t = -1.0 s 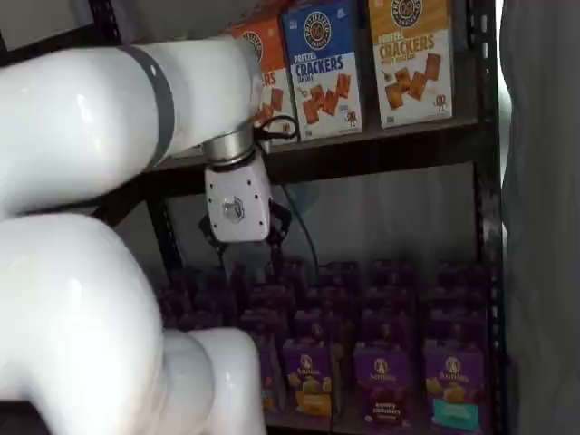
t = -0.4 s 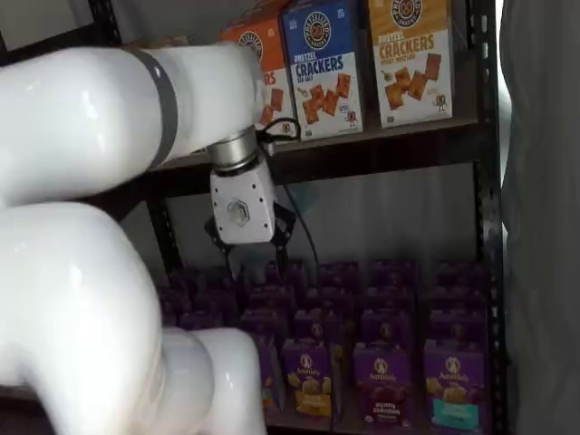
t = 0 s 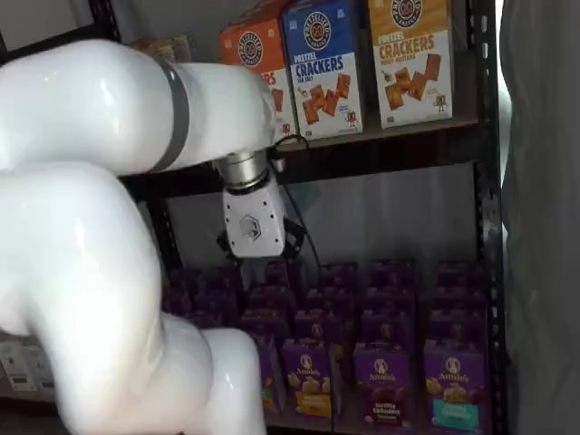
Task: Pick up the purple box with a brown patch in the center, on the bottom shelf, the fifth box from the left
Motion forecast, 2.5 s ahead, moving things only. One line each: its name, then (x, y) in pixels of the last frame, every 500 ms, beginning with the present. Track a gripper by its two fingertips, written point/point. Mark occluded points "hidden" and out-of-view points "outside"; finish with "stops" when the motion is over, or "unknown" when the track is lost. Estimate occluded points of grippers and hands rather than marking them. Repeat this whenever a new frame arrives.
gripper: (249, 281)/(292, 280) (266, 306)/(307, 305) (291, 330)/(330, 329) (309, 337)/(346, 337) (324, 344)/(360, 344) (332, 348)/(368, 349)

